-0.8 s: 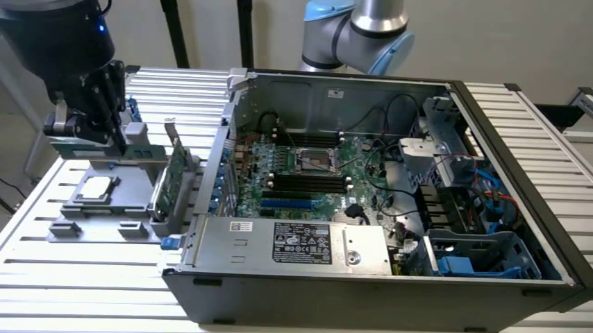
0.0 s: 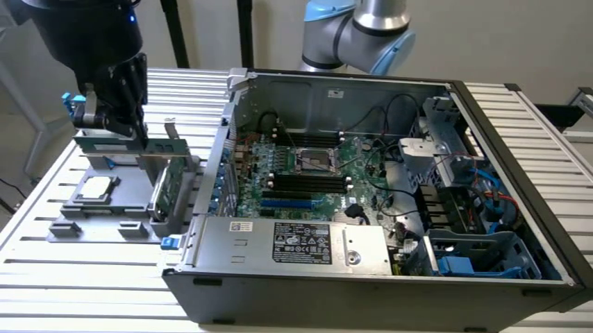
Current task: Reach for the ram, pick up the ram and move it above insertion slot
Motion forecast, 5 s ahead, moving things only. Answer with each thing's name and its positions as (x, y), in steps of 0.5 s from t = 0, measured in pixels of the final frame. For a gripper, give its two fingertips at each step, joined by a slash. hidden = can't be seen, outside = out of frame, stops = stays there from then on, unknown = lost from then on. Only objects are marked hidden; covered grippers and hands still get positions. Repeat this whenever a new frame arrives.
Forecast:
green RAM stick: (132, 145) (148, 143) (165, 141) (182, 140) (200, 138) (220, 136) (238, 135) (254, 132) (265, 127) (275, 122) (285, 116)
gripper: (149, 146)/(148, 148) (164, 143)/(164, 145) (181, 141)/(181, 143) (200, 139)/(200, 142) (220, 138)/(219, 140) (238, 137)/(238, 139) (256, 136)/(256, 138) (272, 134)/(272, 136) (283, 129)/(283, 131) (292, 124)/(293, 126) (300, 118)/(300, 120)

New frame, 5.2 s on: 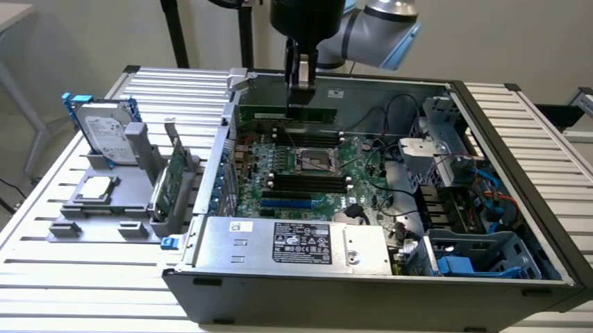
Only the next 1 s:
green RAM stick: (288, 114) (296, 109) (305, 105)
gripper: (303, 116)/(304, 118) (311, 111)/(311, 113) (319, 107)/(319, 108)

